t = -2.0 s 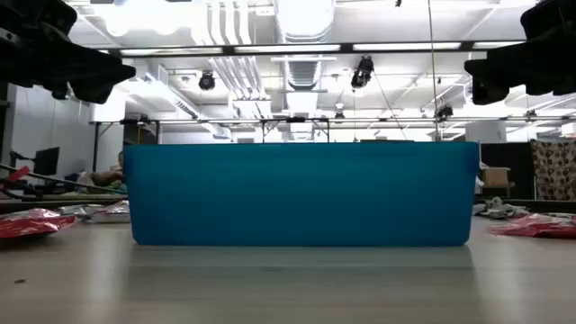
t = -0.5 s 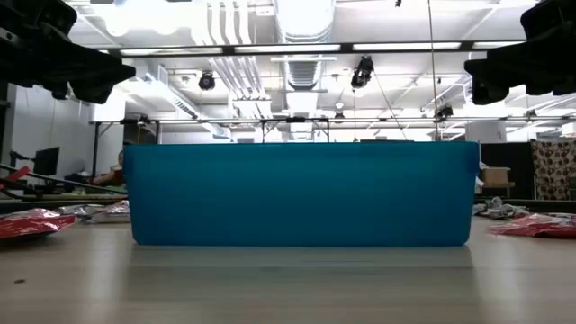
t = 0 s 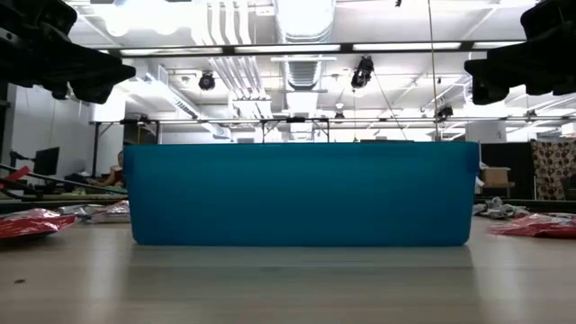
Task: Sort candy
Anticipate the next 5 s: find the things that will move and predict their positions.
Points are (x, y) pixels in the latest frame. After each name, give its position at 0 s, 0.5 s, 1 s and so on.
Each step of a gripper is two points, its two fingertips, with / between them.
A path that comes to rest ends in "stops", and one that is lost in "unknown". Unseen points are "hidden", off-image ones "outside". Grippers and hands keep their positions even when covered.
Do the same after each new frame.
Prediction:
silver candy bar: (117, 213) (117, 213) (117, 213) (117, 213) (117, 213) (117, 213) (118, 214) (118, 214) (157, 166) (233, 55) (275, 75)
robot's left gripper: (132, 73)/(122, 67) (133, 12)/outside (147, 73)/(150, 61) (165, 88)/(166, 75) (145, 106)/(138, 96) (135, 174)/(127, 175) (136, 203)/(130, 214) (131, 221)/(130, 225) (160, 171)/(160, 172) (240, 37)/(240, 36) (286, 80)/(287, 80)
robot's right gripper: (483, 70)/(465, 79) (473, 76)/(458, 84) (441, 93)/(443, 105) (440, 81)/(441, 92) (442, 84)/(442, 96) stops

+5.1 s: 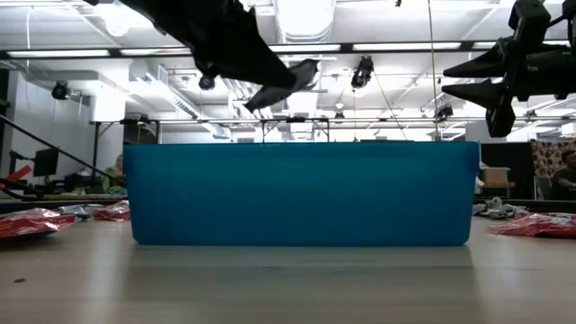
silver candy bar: (282, 86) (281, 114) hidden hidden hidden hidden hidden hidden hidden hidden hidden
robot's left gripper: (290, 84)/(290, 84) (288, 113)/(290, 112) (286, 97)/(288, 95) (266, 9)/(265, 8) outside outside outside outside outside stops
robot's right gripper: (442, 87)/(442, 98) (442, 87)/(442, 98) (442, 87)/(442, 98) (440, 97)/(441, 108) (454, 125)/(461, 128) (450, 138)/(462, 141) (446, 169)/(457, 168) (442, 197)/(451, 196) (436, 211)/(441, 210) (441, 190)/(441, 190) (434, 163)/(434, 163)

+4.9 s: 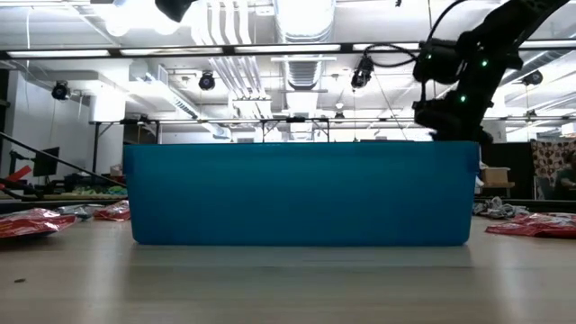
square red candy packet: hidden (405, 135) (377, 124) (372, 155) hidden hidden hidden hidden hidden hidden hidden
robot's left gripper: outside (232, 8)/(232, 8) (168, 74)/(168, 74) (119, 116)/(119, 116) (53, 132)/(53, 132) (58, 131)/(58, 131) (94, 129)/(94, 129) (134, 160)/(134, 160) (136, 187)/(146, 193) (134, 203)/(145, 213) (141, 212)/(144, 215)
robot's right gripper: (436, 170)/(436, 170) (410, 119)/(410, 119) (379, 108)/(379, 108) (372, 153)/(372, 153) (368, 153)/(371, 154) (368, 139)/(376, 144) (376, 101)/(382, 108) (388, 75)/(391, 84) (391, 81)/(394, 90) stops

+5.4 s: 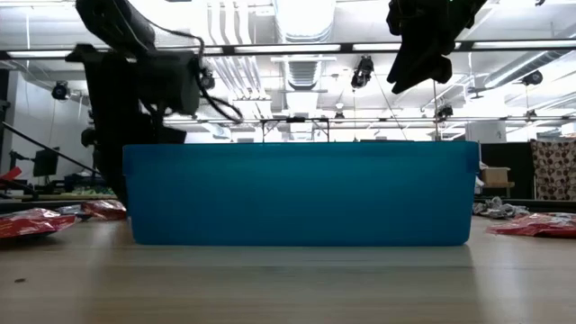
crinkled red candy packet: (105, 210) (109, 212) (109, 212) (109, 212) (111, 212) (121, 193) (218, 12) (244, 17) (259, 23) (268, 36) (308, 76)
robot's left gripper: (131, 208)/(131, 209) (127, 166)/(129, 166) (101, 193)/(115, 196) (109, 205)/(123, 214) (119, 211)/(126, 217) (128, 195)/(129, 196) (225, 11)/(225, 9) (249, 14)/(249, 12) (262, 22)/(262, 20) (260, 25)/(261, 21) (232, 64)/(237, 53)
robot's right gripper: (390, 82)/(395, 91) (389, 83)/(393, 91) (385, 86)/(389, 94) (384, 86)/(389, 94) (384, 86)/(389, 93) (383, 84)/(387, 92) (322, 10)/(321, 20) outside/(278, 5) outside/(248, 12) (248, 4)/(248, 5) (337, 113)/(337, 113)

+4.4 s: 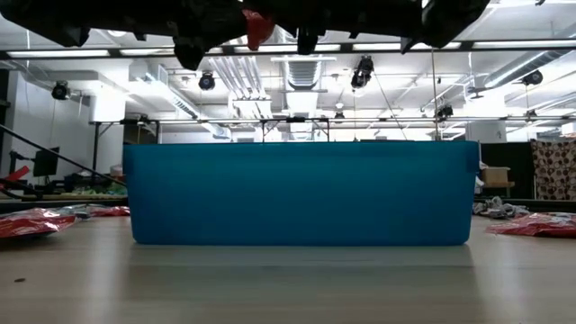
crinkled red candy packet: (258, 26) (308, 76) hidden hidden hidden hidden hidden hidden hidden hidden hidden
robot's left gripper: (261, 23)/(262, 20) (243, 53)/(247, 42) (215, 72)/(220, 61) (214, 74)/(219, 64) (203, 75)/(207, 66) (202, 79)/(206, 74) (201, 100)/(205, 99) (189, 107)/(189, 114) (184, 108)/(185, 116) (180, 113)/(182, 121) (182, 114)/(184, 121)
robot's right gripper: (247, 2)/(247, 3) (304, 81)/(304, 81) (356, 150)/(356, 150) (350, 150)/(358, 149) (366, 71)/(370, 85) (465, 114)/(469, 128) (481, 157)/(495, 154) (492, 207)/(514, 203) (502, 218)/(514, 216) (491, 196)/(491, 196) (427, 155)/(427, 155)

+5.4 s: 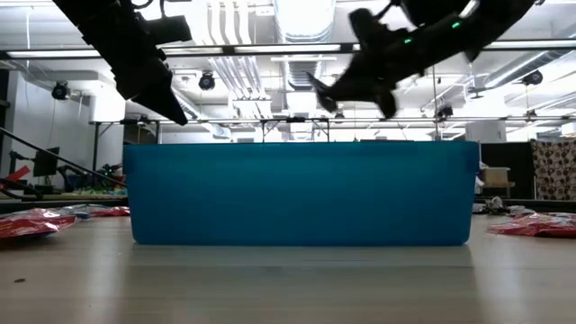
small grey wrapped candy: (321, 92) (279, 128) hidden hidden hidden hidden hidden hidden hidden hidden hidden
robot's left gripper: (182, 114)/(184, 121) (164, 124)/(166, 130) (161, 124)/(164, 131) (160, 125)/(164, 131) (152, 134)/(156, 138) (155, 134)/(157, 138) (160, 135)/(161, 138) (110, 162)/(102, 165) (95, 179)/(87, 184) (71, 206)/(60, 224) (86, 207)/(85, 208)
robot's right gripper: (320, 98)/(320, 98) (278, 137)/(278, 137) (268, 160)/(268, 160) (264, 157)/(271, 158) (305, 99)/(310, 103) (334, 81)/(338, 86) (339, 89)/(341, 91) (328, 59)/(331, 65) (331, 69)/(334, 75) (338, 84)/(340, 89) (345, 98)/(347, 102)

